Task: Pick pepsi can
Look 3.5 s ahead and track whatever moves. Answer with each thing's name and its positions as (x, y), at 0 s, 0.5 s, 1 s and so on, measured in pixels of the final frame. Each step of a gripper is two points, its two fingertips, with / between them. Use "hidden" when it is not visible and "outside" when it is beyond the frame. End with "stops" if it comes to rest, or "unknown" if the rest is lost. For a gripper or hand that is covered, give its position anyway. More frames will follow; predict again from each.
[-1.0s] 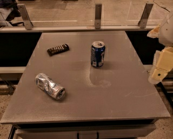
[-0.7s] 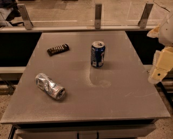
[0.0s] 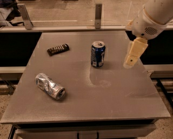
robot gripper: (127, 67)/(129, 53) (112, 60)/(113, 48) (105, 59)/(106, 47) (103, 62)/(104, 50) (101, 65)/(102, 52) (99, 60)/(100, 52) (98, 56)/(99, 49) (98, 53)/(99, 47)

